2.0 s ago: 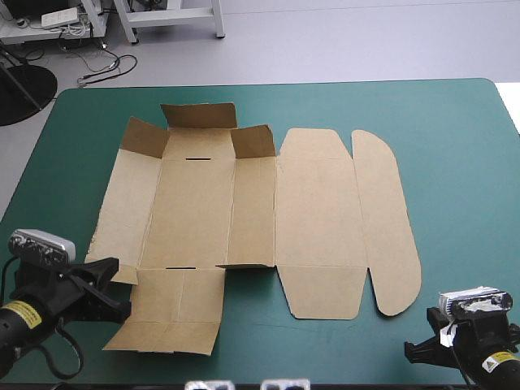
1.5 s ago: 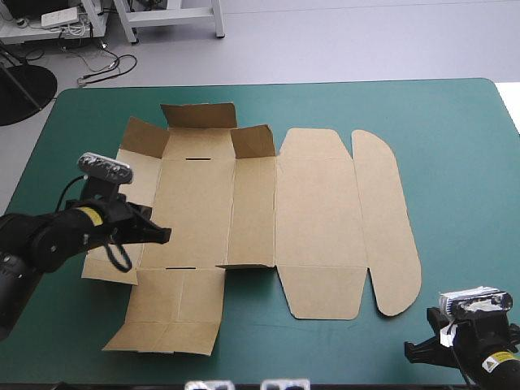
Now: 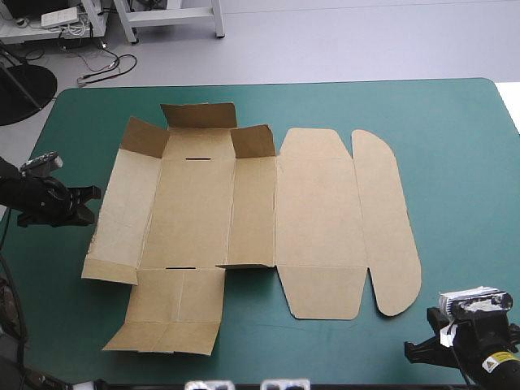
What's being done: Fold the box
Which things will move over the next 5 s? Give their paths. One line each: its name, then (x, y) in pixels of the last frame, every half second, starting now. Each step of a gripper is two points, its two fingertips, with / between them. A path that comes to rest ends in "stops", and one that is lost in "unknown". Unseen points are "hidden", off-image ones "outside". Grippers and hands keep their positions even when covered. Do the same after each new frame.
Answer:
brown cardboard box: (253, 227) (253, 227) (254, 227) (257, 227) (259, 221) (262, 221) (282, 247) (296, 260) (291, 252) (295, 254) (296, 255)
left gripper: (99, 193)/(93, 219) (112, 209)/(94, 227) (130, 220)/(106, 230) (143, 224)/(127, 228) (143, 213)/(137, 214) (165, 181)/(161, 179) (220, 165)/(218, 160) (257, 163)/(256, 157) (254, 148)/(253, 142) (258, 152)/(258, 146) (259, 153)/(259, 148)
right gripper: (405, 351)/(428, 313) (405, 351)/(428, 313) (405, 351)/(428, 313) (405, 351)/(428, 313) (405, 351)/(428, 313) (405, 351)/(428, 313) (406, 351)/(429, 313) (412, 337)/(438, 301) (427, 242)/(453, 213) (416, 139)/(435, 129) (398, 116)/(407, 123)

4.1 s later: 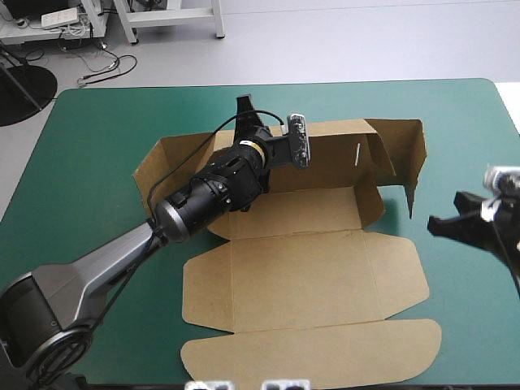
left gripper: (253, 145)/(253, 140) (259, 153)/(259, 147) (259, 153)/(259, 148) (258, 154)/(258, 148) (257, 155)/(257, 149) (258, 156)/(258, 150) (259, 156)/(259, 150) (258, 155)/(258, 149) (260, 160)/(264, 136) (271, 177)/(280, 143) (276, 183)/(290, 149)
right gripper: (429, 225)/(456, 197) (414, 124)/(431, 117) (395, 115)/(403, 124) (386, 136)/(390, 145) (379, 163)/(381, 169) (376, 186)/(379, 198) (367, 190)/(378, 207) (359, 180)/(370, 190) (356, 175)/(365, 181) stops

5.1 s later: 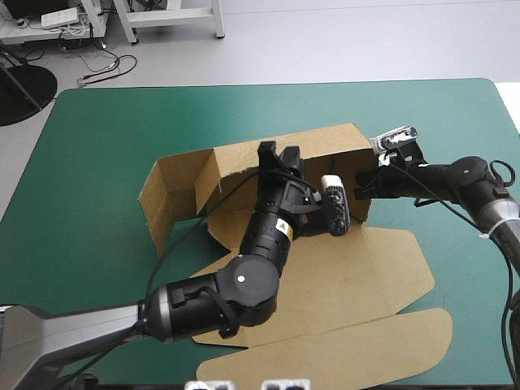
brown cardboard box: (295, 253) (296, 253) (293, 257) (290, 260) (288, 263) (288, 263) (288, 263) (289, 260) (294, 247) (296, 227) (296, 202)
left gripper: (276, 183)/(292, 149) (109, 69)/(208, 122) (105, 95)/(172, 133) (104, 123)/(138, 145) (103, 152)/(103, 157) (103, 152)/(103, 157) (103, 153)/(103, 157) (100, 153)/(100, 158) (88, 153)/(88, 158) (107, 141)/(107, 146) (143, 122)/(143, 127)
right gripper: (356, 176)/(364, 181) (356, 177)/(364, 182) (350, 177)/(358, 181) (345, 178)/(352, 179) (339, 178)/(346, 178) (340, 180)/(347, 179) (341, 181)/(348, 181) (343, 179)/(350, 178) (348, 163)/(354, 163) (357, 144)/(364, 143) (370, 121)/(377, 122)

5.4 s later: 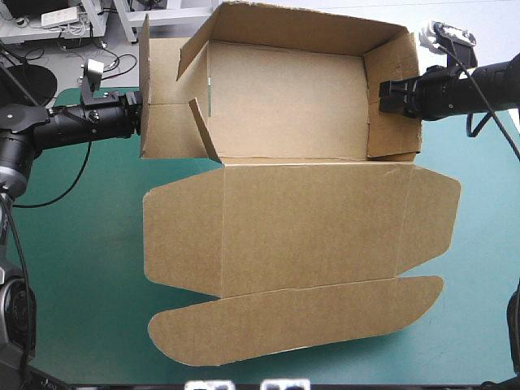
brown cardboard box: (296, 183) (294, 183) (291, 181) (286, 185) (286, 188) (275, 197) (261, 210) (255, 231) (261, 260) (265, 273) (263, 272)
left gripper: (171, 107)/(171, 112) (176, 104)/(176, 108) (188, 106)/(188, 111) (197, 116)/(197, 121) (201, 118)/(201, 124) (197, 126)/(197, 132) (190, 138)/(188, 145) (183, 162)/(170, 167) (190, 193)/(176, 194) (199, 206)/(190, 205) (203, 207)/(195, 206)
right gripper: (380, 104)/(388, 106) (374, 104)/(382, 106) (363, 101)/(370, 103) (355, 103)/(362, 104) (353, 105)/(360, 107) (340, 114)/(348, 116) (326, 128)/(334, 128) (320, 150)/(326, 151) (323, 185)/(330, 185) (328, 205)/(334, 205) (322, 212)/(342, 210)

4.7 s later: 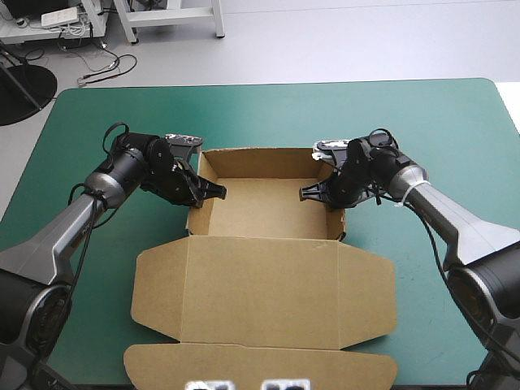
brown cardboard box: (264, 273) (262, 272) (262, 272) (262, 272) (263, 272) (278, 270) (293, 268) (373, 252) (432, 244) stops
left gripper: (200, 205)/(193, 204) (205, 208)/(196, 207) (209, 204)/(183, 202) (199, 174)/(172, 167) (188, 149)/(160, 137) (162, 187)/(137, 166) (135, 225)/(113, 196) (113, 280)/(89, 245) (101, 323)/(73, 285) (99, 322)/(69, 286) (99, 330)/(71, 290)
right gripper: (328, 207)/(335, 207) (319, 214)/(345, 210) (320, 196)/(347, 191) (316, 168)/(341, 172) (313, 143)/(337, 155) (329, 163)/(345, 169) (345, 183)/(354, 184) (448, 190)/(450, 190) (518, 194)/(518, 198) (511, 180)/(518, 191) (491, 159)/(512, 171)

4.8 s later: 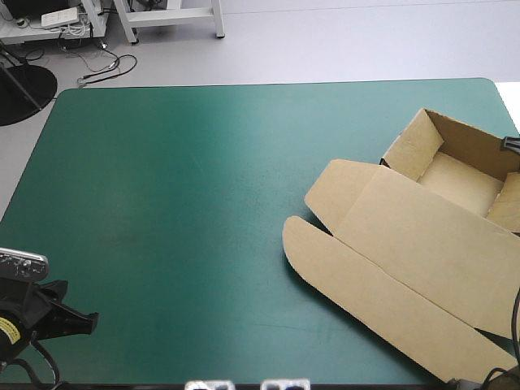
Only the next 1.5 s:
left gripper: (97, 322)/(67, 285) (102, 346)/(79, 299) (110, 366)/(94, 312) (124, 381)/(115, 322)
right gripper: (503, 145)/(518, 162) (467, 191)/(494, 192) (436, 249)/(466, 233) (412, 324)/(435, 291)

